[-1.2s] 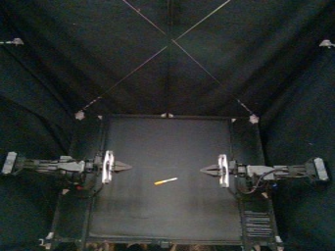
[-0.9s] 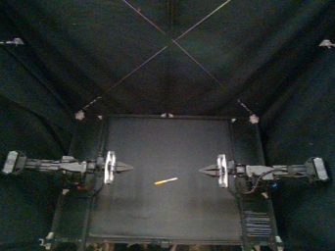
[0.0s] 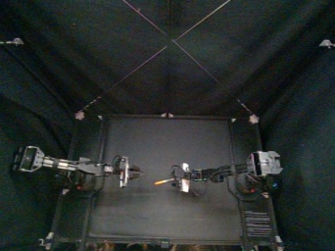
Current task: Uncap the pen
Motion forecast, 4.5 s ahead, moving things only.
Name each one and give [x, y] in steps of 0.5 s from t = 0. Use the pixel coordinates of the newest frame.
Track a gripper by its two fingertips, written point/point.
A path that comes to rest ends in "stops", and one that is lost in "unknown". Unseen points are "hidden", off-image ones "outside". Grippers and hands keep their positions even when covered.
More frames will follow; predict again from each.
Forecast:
white pen body: [168, 181] [168, 181] [166, 179] [164, 177] [162, 174] [165, 174] [168, 174] stops
orange pen cap: [159, 183] [159, 183] [156, 178] [154, 176] [151, 174] [148, 174] [145, 173] stops
left gripper: [144, 171]/[144, 173] [143, 167]/[142, 178] [147, 166]/[146, 178] [150, 168]/[149, 178] [154, 170]/[153, 179] [150, 170]/[149, 177] [146, 171]/[146, 175] stops
right gripper: [171, 174]/[172, 184] [172, 177]/[173, 184] [169, 177]/[169, 180] [167, 175]/[167, 178] [166, 173]/[166, 176] [169, 173]/[169, 176] [172, 172]/[172, 175] stops

